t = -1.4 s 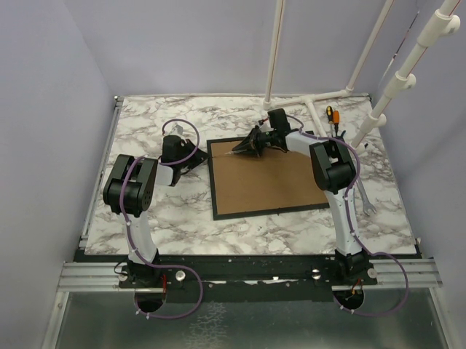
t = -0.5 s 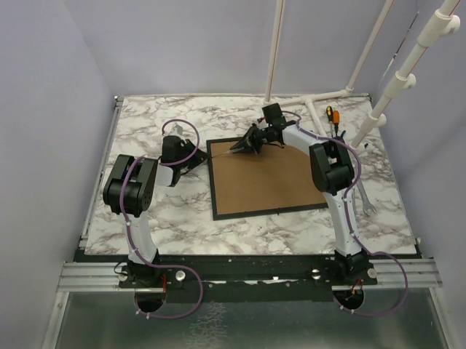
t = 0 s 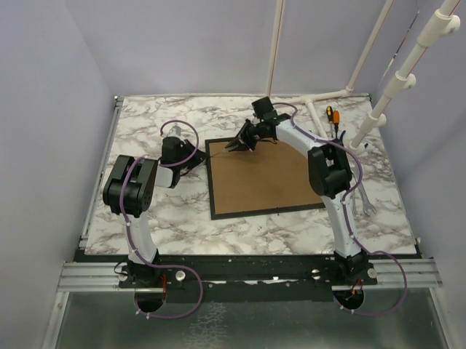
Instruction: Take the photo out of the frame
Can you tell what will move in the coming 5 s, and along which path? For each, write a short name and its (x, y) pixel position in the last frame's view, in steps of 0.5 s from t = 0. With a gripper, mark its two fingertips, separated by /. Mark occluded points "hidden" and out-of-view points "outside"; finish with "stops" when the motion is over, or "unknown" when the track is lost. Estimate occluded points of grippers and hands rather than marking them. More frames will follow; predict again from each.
small clear-handled screwdriver: (225, 151) (223, 151) (222, 152) (223, 152) (238, 153) (233, 160) (233, 160) (235, 159) (233, 159) stops
robot's left gripper: (207, 155)/(208, 154) (207, 155)/(208, 155) (209, 157)/(209, 156) (210, 160)/(211, 159) (212, 163)/(213, 162) stops
robot's right gripper: (226, 150)/(227, 151) (219, 150)/(221, 151) (217, 150)/(219, 151) (221, 154)/(223, 154) (237, 152)/(238, 152) (234, 158)/(235, 159) (235, 159)/(236, 160) (236, 157)/(237, 158) (235, 157)/(236, 158) stops

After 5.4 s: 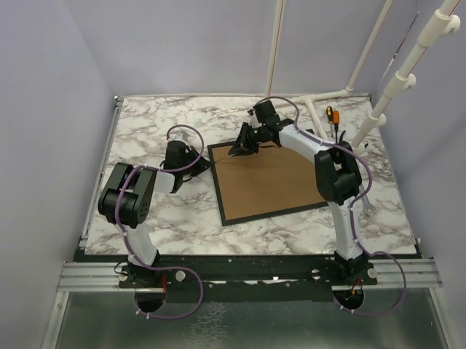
black picture frame with brown backing: (270, 175) (269, 175) (269, 175) (269, 175) (269, 175) (266, 175) (256, 174) (252, 173) stops
small clear-handled screwdriver: (229, 156) (224, 154) (221, 154) (246, 155) (270, 155) (284, 157) (285, 160) (282, 164) (270, 170) (267, 180) (266, 181)
robot's left gripper: (212, 163)/(212, 163) (212, 163)/(212, 163) (211, 163)/(211, 163) (209, 164)/(212, 162) (209, 176)/(221, 172) (210, 180)/(217, 179) (201, 174)/(203, 173) (192, 157)/(201, 153) (235, 176)/(244, 181) (247, 180)/(255, 192) (260, 181)/(263, 188)
robot's right gripper: (228, 155)/(230, 156) (221, 155)/(223, 155) (219, 156)/(221, 156) (232, 149)/(234, 149) (269, 154)/(271, 154) (285, 157)/(287, 158) (286, 158)/(288, 159) (281, 164)/(283, 164) (270, 170)/(272, 169) (268, 179)/(270, 179) (266, 179)/(268, 179)

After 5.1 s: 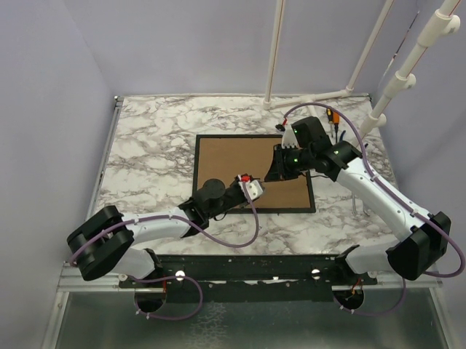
small clear-handled screwdriver: (266, 181) (266, 177) (266, 172) (266, 164) (267, 166) (266, 172) (264, 176) (261, 175) (249, 172) (244, 162) (244, 152)
robot's left gripper: (261, 181)/(265, 187) (266, 184)/(266, 184) (269, 177)/(269, 177) (274, 173)/(274, 173) (275, 175)/(275, 175) (254, 162)/(262, 169) (259, 151)/(267, 153) (261, 165)/(263, 165) (251, 162)/(251, 162) (233, 146)/(233, 146) (233, 137)/(233, 137)
robot's right gripper: (266, 180)/(268, 179) (263, 181)/(273, 179) (273, 172)/(286, 166) (269, 159)/(275, 154) (264, 163)/(265, 161) (267, 163)/(268, 163) (259, 173)/(260, 171) (256, 175)/(257, 174) (256, 177)/(264, 166) (265, 178)/(273, 175) (262, 162)/(267, 156)

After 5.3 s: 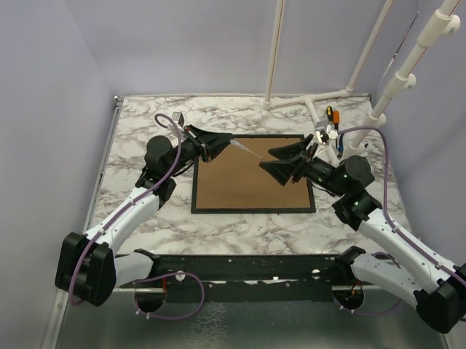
small clear-handled screwdriver: (245, 148) (242, 145) (241, 145) (241, 145) (238, 145) (237, 163) (238, 170) (239, 169) (239, 169) (239, 172) (238, 173)
robot's left gripper: (232, 135)/(232, 134) (229, 134)/(229, 134) (229, 136)/(229, 135) (230, 136)/(229, 135) (223, 142)/(223, 126) (218, 154)/(222, 150) (225, 164)/(229, 162) (237, 170)/(239, 168) (238, 169)/(239, 168) (238, 169)/(239, 169) (235, 175)/(235, 174)
robot's right gripper: (261, 161)/(269, 150) (257, 155)/(261, 149) (255, 152)/(255, 151) (255, 151)/(255, 151) (256, 152)/(256, 152) (260, 161)/(260, 161) (259, 167)/(259, 167) (258, 168)/(258, 168) (258, 168)/(258, 168) (258, 168)/(257, 168) (267, 163)/(280, 159)

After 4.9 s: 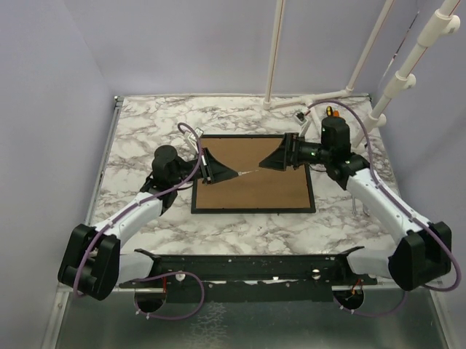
black picture frame with brown backing: (252, 173) (252, 173) (252, 173) (252, 173) (252, 173) (232, 172) stops
small clear-handled screwdriver: (240, 174) (231, 172) (229, 174) (234, 181) (234, 181) (233, 184) (243, 186) (254, 188) (263, 190) (264, 188) (266, 186)
robot's left gripper: (237, 173)/(237, 173) (226, 171)/(227, 171) (224, 174)/(224, 173) (232, 182)/(233, 182) (233, 182)/(233, 182) (232, 184)/(233, 184) (244, 189)/(245, 189) (258, 190)/(258, 189) (262, 188)/(262, 188) (263, 186)/(264, 186) (265, 184)/(266, 183)
robot's right gripper: (261, 164)/(270, 161) (284, 161)/(304, 162) (289, 171)/(311, 175) (301, 166)/(319, 173) (297, 170)/(312, 176) (278, 174)/(291, 177) (286, 176)/(299, 179) (295, 184)/(302, 187) (294, 187)/(294, 187) stops

